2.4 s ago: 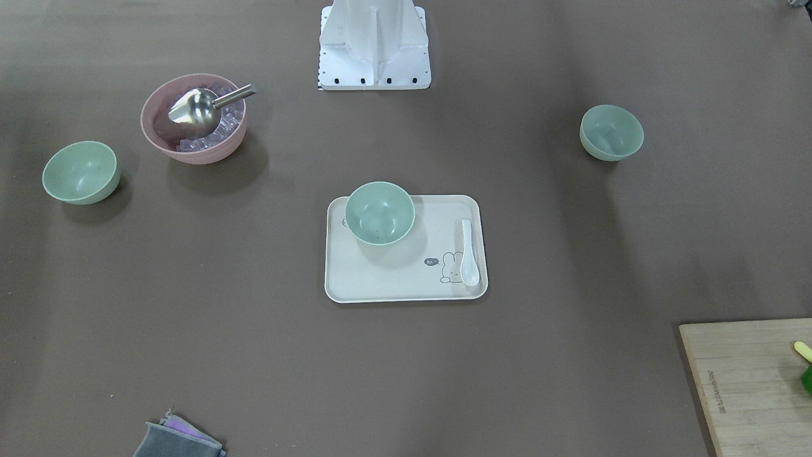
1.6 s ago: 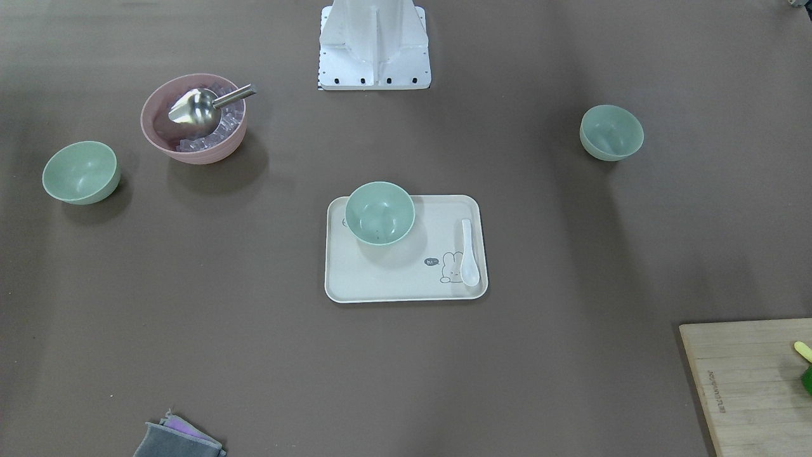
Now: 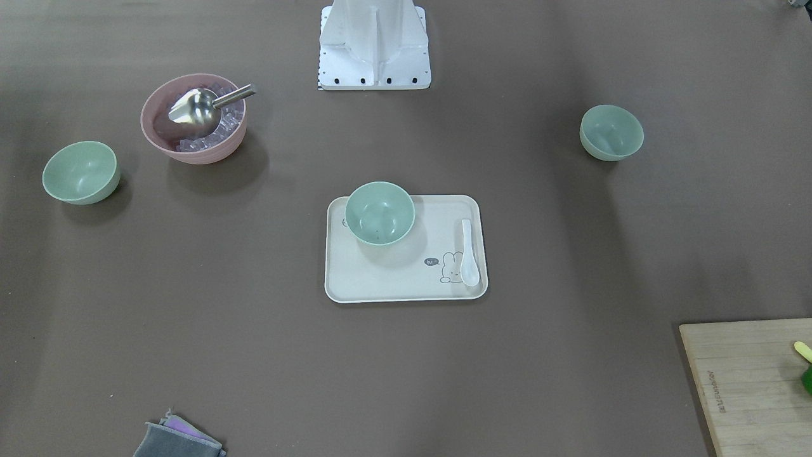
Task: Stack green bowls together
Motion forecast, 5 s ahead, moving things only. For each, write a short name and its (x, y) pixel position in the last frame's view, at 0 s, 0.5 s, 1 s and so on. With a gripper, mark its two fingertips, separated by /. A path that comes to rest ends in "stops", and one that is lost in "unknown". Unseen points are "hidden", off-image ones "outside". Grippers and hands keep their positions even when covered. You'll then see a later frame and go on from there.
robot's left gripper: outside outside outside outside outside outside (770, 150)/(727, 150) (701, 145)/(664, 143) (669, 140)/(633, 138) (660, 140)/(630, 138) (650, 139)/(626, 138)

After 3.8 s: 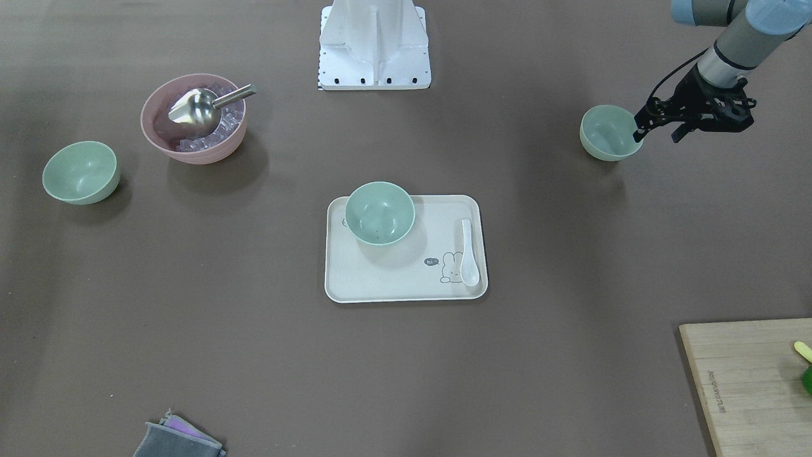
green bowl: (612, 133) (612, 133) (612, 133) (612, 133) (612, 133) (612, 132) (612, 131) (615, 136) (600, 144) (548, 157) (521, 163)
robot's left gripper: (671, 141)/(635, 140) (664, 140)/(631, 138) (652, 139)/(627, 138) (644, 140)/(629, 139) (641, 139)/(633, 139) (640, 138)/(635, 138) (639, 133)/(637, 132) (650, 123)/(649, 123) (635, 145)/(634, 145) (585, 154)/(584, 155) (539, 155)/(537, 155)
robot's right gripper: outside outside outside outside outside outside outside outside outside (29, 175)/outside (56, 187)/(9, 190)

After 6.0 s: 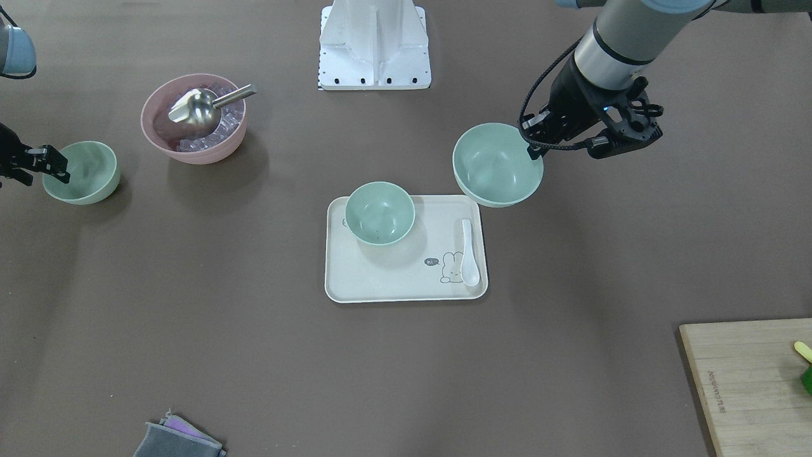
green bowl: (497, 165) (495, 164) (493, 163) (491, 163) (461, 166) (427, 171) (403, 180) (384, 193) (380, 197) (378, 201) (377, 203)
green bowl: (81, 173) (82, 169) (83, 165) (84, 160) (78, 157) stops
robot's left gripper: (534, 155)/(532, 156) (534, 155)/(532, 155) (535, 155)/(533, 156) (530, 154)/(528, 155) (504, 155)/(502, 155) (464, 161)/(463, 161) (431, 170)/(430, 170) (416, 185)/(415, 186) (411, 188)/(410, 188) (409, 191)/(408, 191) (408, 194)/(407, 194)
robot's right gripper: (69, 181)/(33, 184) (59, 177)/(44, 179) (54, 171)/(50, 171) (55, 165)/(53, 165) (44, 150)/(41, 150) stops

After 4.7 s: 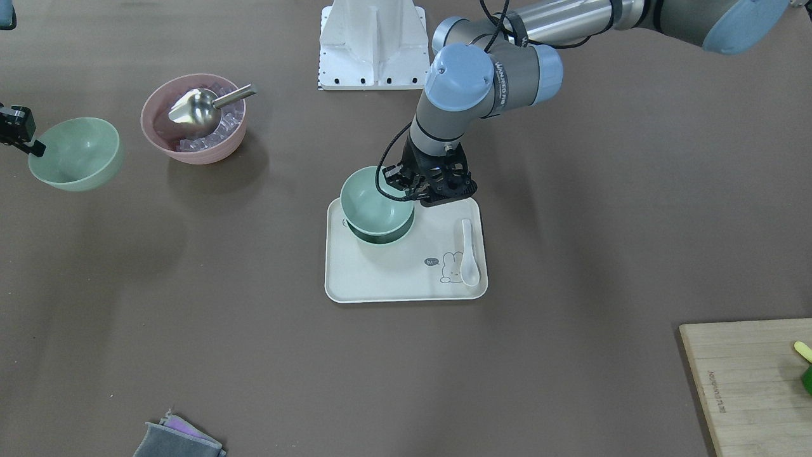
robot's left gripper: (409, 192)/(407, 193) (409, 196)/(407, 196) (409, 197)/(407, 198) (409, 201)/(408, 202) (410, 202)/(408, 202) (409, 202)/(408, 202) (410, 203)/(409, 204) (411, 204)/(409, 204) (410, 205)/(409, 205) (411, 206)/(408, 207) (429, 197)/(389, 203)

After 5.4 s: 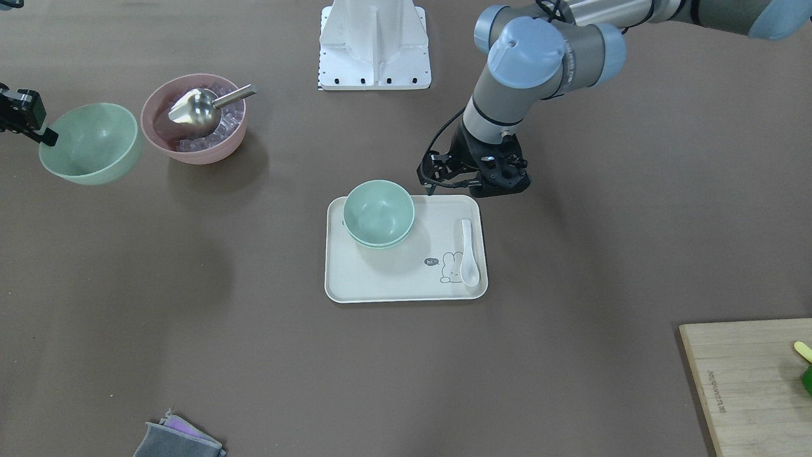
green bowl: (90, 143) (209, 152) (301, 163) (329, 178) (357, 193) (381, 206) stops
robot's left gripper: (472, 187)/(428, 191) (552, 178)/(504, 180) (585, 182)/(536, 183) (586, 184)/(538, 186) stops
robot's right gripper: (56, 141)/(54, 141) (167, 136)/(164, 137) (285, 172)/(282, 172) (329, 195)/(326, 196) (339, 200)/(336, 200) (344, 209)/(342, 209) stops

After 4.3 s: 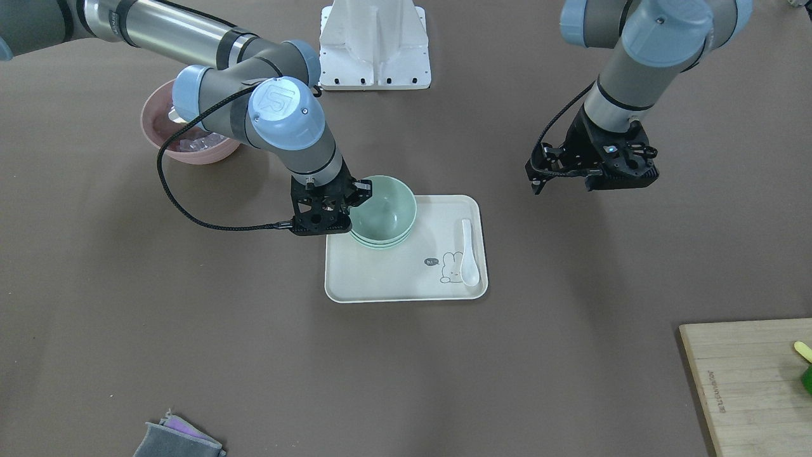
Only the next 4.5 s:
robot's left gripper: (584, 188)/(536, 191) (584, 189)/(536, 191) (584, 189)/(535, 192) (584, 191)/(536, 193) (591, 192)/(543, 195) (672, 198)/(620, 199) (797, 183)/(743, 184) outside/(791, 172) outside/(811, 157) outside
robot's right gripper: (347, 213)/(344, 214) (347, 213)/(344, 213) (348, 213)/(345, 213) (354, 213)/(341, 214) (353, 208)/(303, 212) (245, 215)/(191, 215) (40, 207)/outside outside outside outside

